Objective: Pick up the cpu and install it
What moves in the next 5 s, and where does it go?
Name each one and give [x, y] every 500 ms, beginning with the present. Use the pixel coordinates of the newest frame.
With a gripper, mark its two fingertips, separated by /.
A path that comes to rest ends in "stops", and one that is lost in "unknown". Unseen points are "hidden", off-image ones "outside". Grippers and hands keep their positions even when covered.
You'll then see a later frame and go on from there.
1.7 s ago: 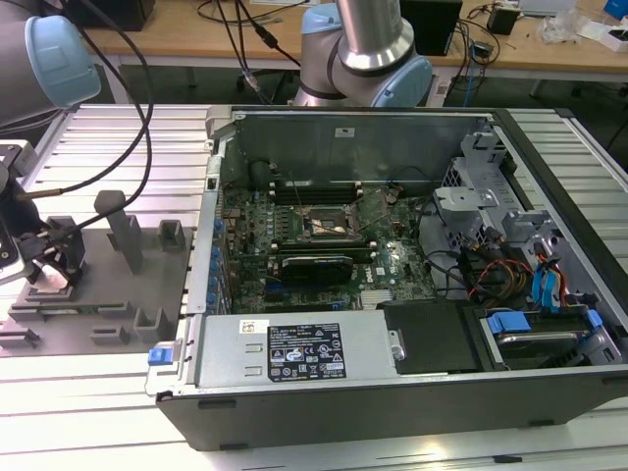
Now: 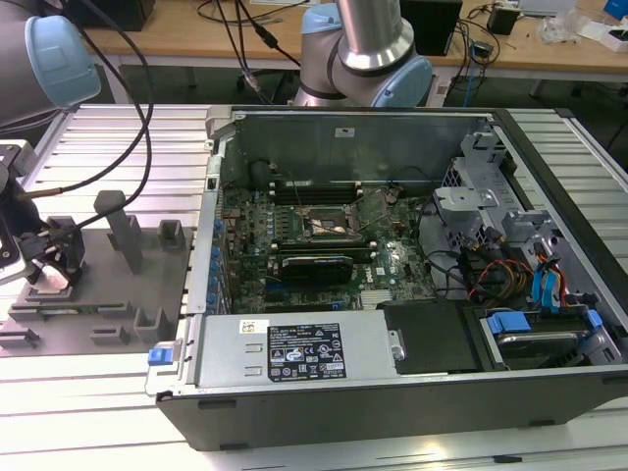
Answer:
silver CPU chip: [50, 279] [49, 277] [47, 275] [44, 269] [39, 263] [34, 255] [28, 249] [22, 242] [16, 235] [10, 225] [1, 213]
gripper: [75, 280]/[41, 280] [75, 280]/[42, 280] [72, 277]/[39, 277] [69, 271]/[35, 272] [65, 266]/[30, 267] [59, 258]/[24, 259] [54, 250]/[18, 251] [49, 243]/[13, 244] [45, 237]/[8, 238] [41, 230]/[3, 231] [33, 218]/outside

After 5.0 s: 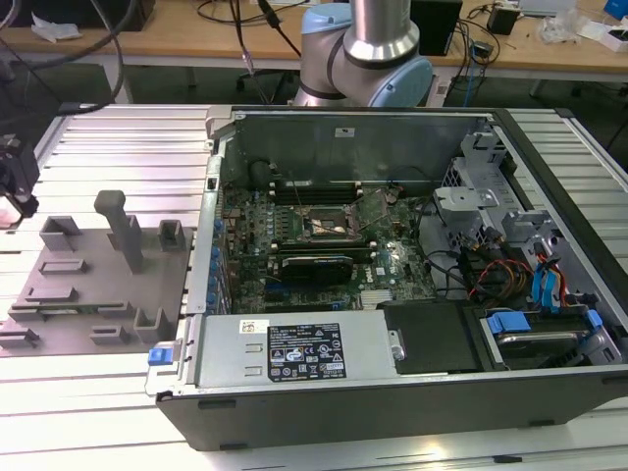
gripper: [33, 218]/outside [23, 203]/outside [14, 190]/outside outside outside outside outside outside outside outside [5, 107]/outside

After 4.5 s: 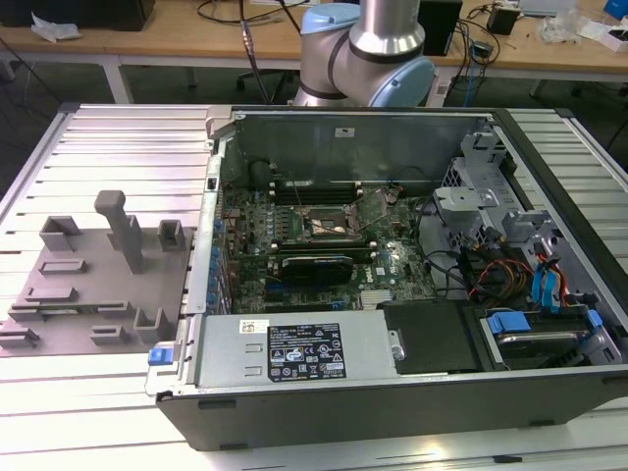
silver CPU chip: hidden hidden hidden [21, 103] [34, 103] [56, 103] [79, 103] [101, 103] [123, 103] [143, 103] [165, 103]
gripper: outside [5, 107]/outside [27, 107]/outside [48, 107]/outside [71, 108]/[21, 108] [96, 108]/[46, 108] [115, 108]/[66, 108] [132, 108]/[83, 108] [154, 108]/[105, 108] [174, 108]/[126, 109] [194, 109]/[145, 109]

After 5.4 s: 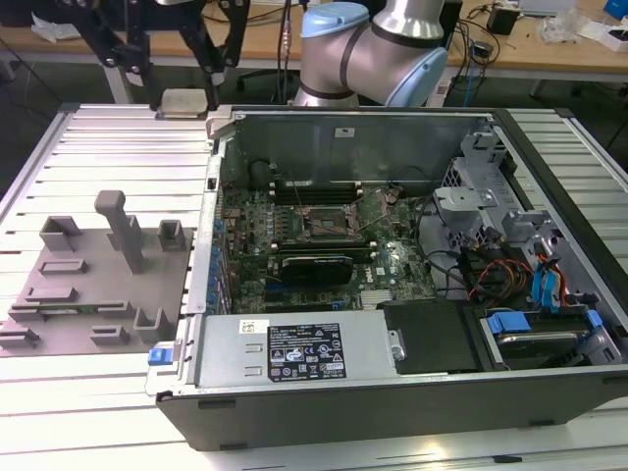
silver CPU chip: [184, 103] [203, 104] [222, 105] [241, 106] [260, 107] [271, 114] [281, 124] [290, 132] [300, 141] [310, 150] [317, 157]
gripper: [209, 109]/[161, 109] [234, 109]/[186, 109] [259, 109]/[212, 109] [279, 109]/[232, 110] [287, 110]/[240, 110] [292, 119]/[247, 119] [302, 128]/[257, 128] [313, 137]/[269, 137] [320, 145]/[277, 145] [330, 154]/[288, 154] [342, 162]/[301, 162]

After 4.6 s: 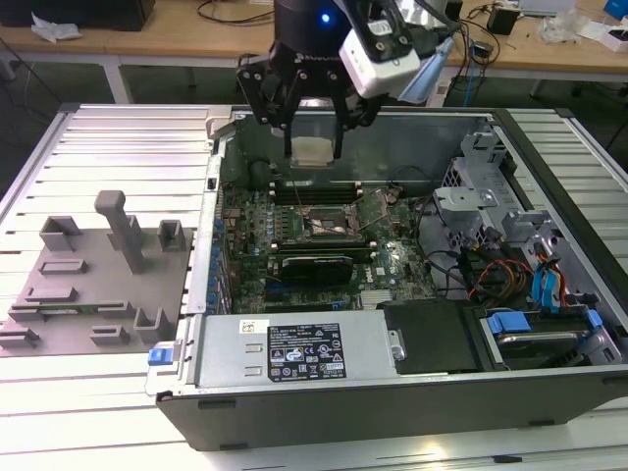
silver CPU chip: [312, 152] [319, 159] [326, 165] [332, 172] [339, 178] [341, 181] [341, 182] [341, 184] [339, 180] stops
gripper: [333, 156]/[291, 156] [345, 165]/[305, 164] [354, 173]/[314, 173] [357, 179]/[318, 178] [358, 183]/[320, 183] [357, 185]/[321, 185] [357, 187]/[321, 187] [356, 186]/[321, 186] [354, 183]/[320, 182] stops

